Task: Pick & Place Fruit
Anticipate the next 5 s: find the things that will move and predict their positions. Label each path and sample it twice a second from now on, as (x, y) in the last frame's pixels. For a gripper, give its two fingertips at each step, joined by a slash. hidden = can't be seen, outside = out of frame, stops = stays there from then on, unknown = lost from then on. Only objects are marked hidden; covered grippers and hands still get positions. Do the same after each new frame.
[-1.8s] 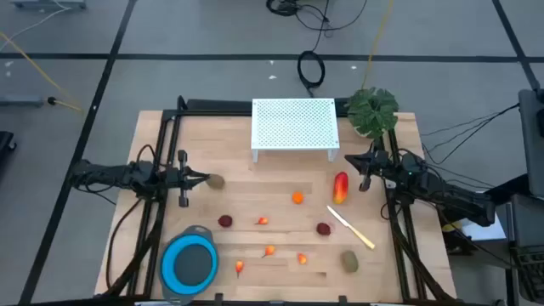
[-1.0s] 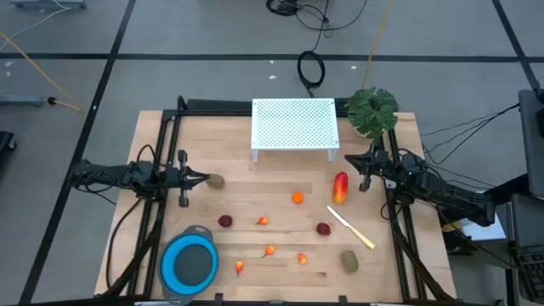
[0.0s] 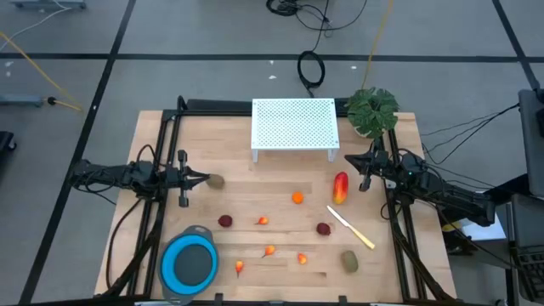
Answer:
robot's right gripper: (345, 156)/(345, 156) (345, 156)/(345, 156) (345, 156)/(345, 156) (345, 156)/(345, 156) (349, 152)/(349, 152) (341, 151)/(341, 151) (337, 170)/(337, 170) (348, 190)/(348, 190) (348, 191)/(349, 191) (345, 190)/(352, 184) (338, 188)/(348, 180)

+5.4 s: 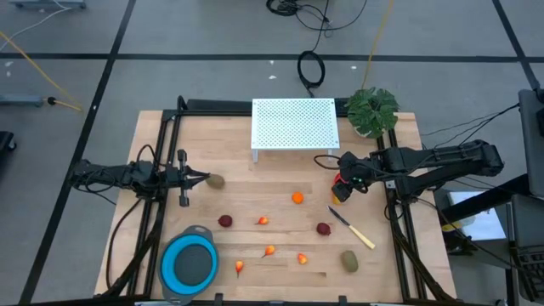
robot's left gripper: (210, 175)/(210, 177) (210, 175)/(210, 177) (210, 175)/(210, 177) (210, 175)/(210, 177) (210, 175)/(210, 177) (210, 175)/(210, 177) (210, 175)/(210, 177) (209, 173)/(209, 174) (205, 171)/(205, 172) (216, 183)/(216, 184) (219, 192)/(219, 193)
robot's right gripper: (335, 188)/(345, 180) (335, 190)/(353, 182) (334, 191)/(351, 185) (335, 192)/(354, 188) (330, 191)/(348, 188) (334, 191)/(348, 189) (336, 192)/(344, 190) stops

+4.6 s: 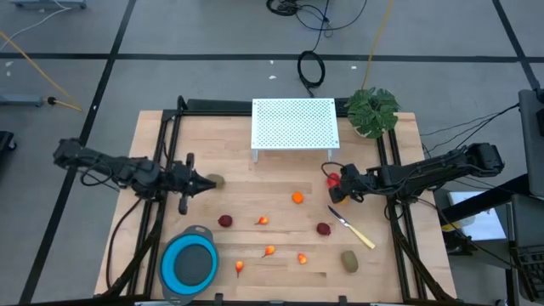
robot's left gripper: (218, 186)/(218, 187) (219, 194)/(219, 195) (214, 203)/(214, 204) (206, 214)/(206, 215) (195, 228)/(195, 228) (187, 236)/(187, 236) (175, 242)/(175, 242) (169, 242)/(169, 242) (168, 240)/(170, 242) (169, 235)/(178, 244) (166, 235)/(176, 247)
robot's right gripper: (330, 195)/(341, 191) (329, 195)/(342, 191) (329, 195)/(343, 190) (333, 188)/(346, 184) (327, 177)/(331, 170) (328, 170)/(327, 157) (328, 168)/(329, 152) (329, 166)/(330, 151) (330, 158)/(330, 158) stops

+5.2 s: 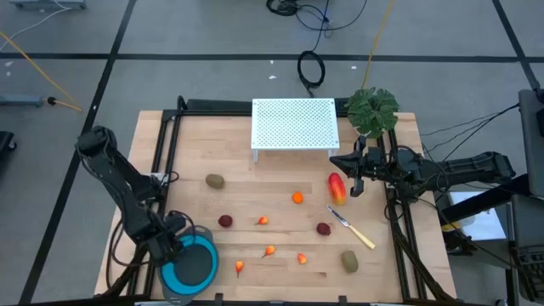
blue and gray colander: (189, 264) (186, 264) (195, 262) (204, 259) (235, 237) (258, 194) (264, 147) (271, 124) (271, 119) (272, 114) (272, 111)
robot's left gripper: (166, 235)/(177, 248) (171, 241)/(173, 244) (172, 246)/(172, 246) (193, 242)/(193, 242) (228, 219)/(228, 219) (245, 179)/(245, 179) (247, 133)/(247, 133) (253, 113)/(253, 113) (251, 108)/(251, 108) stops
robot's right gripper: (330, 158)/(330, 158) (330, 158)/(330, 158) (330, 158)/(330, 158) (329, 159)/(329, 159) (328, 163)/(328, 163) (328, 168)/(328, 168) (334, 166)/(334, 166) (337, 168)/(337, 168) stops

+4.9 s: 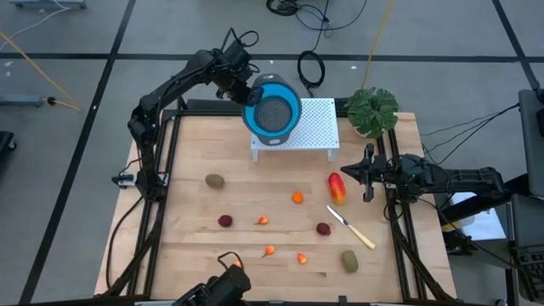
robot's left gripper: (253, 106)/(253, 106) (253, 113)/(253, 113) (254, 113)/(254, 113) (254, 113)/(254, 113) (253, 112)/(254, 112) (256, 108)/(260, 109) (249, 101)/(259, 104) (245, 95)/(255, 98) (239, 90)/(248, 96) (235, 112)/(242, 121) (233, 126)/(241, 137)

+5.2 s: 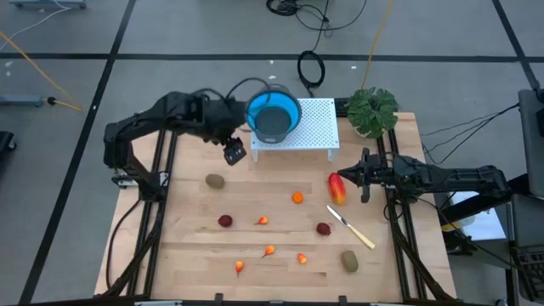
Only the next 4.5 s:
robot's left gripper: (235, 132)/(242, 144) (238, 152)/(247, 165) (241, 166)/(248, 179) (231, 171)/(235, 184) (218, 171)/(220, 183) (215, 175)/(217, 187) (216, 175)/(218, 187) (216, 172)/(218, 185) (216, 174)/(217, 183) (217, 178)/(217, 179)
robot's right gripper: (337, 173)/(337, 173) (333, 180)/(333, 180) (332, 184)/(332, 184) (329, 184)/(329, 184) (327, 179)/(327, 179) (327, 180)/(327, 180) (335, 188)/(335, 188) (335, 185)/(335, 185) (334, 185)/(336, 183) (334, 188)/(342, 181)

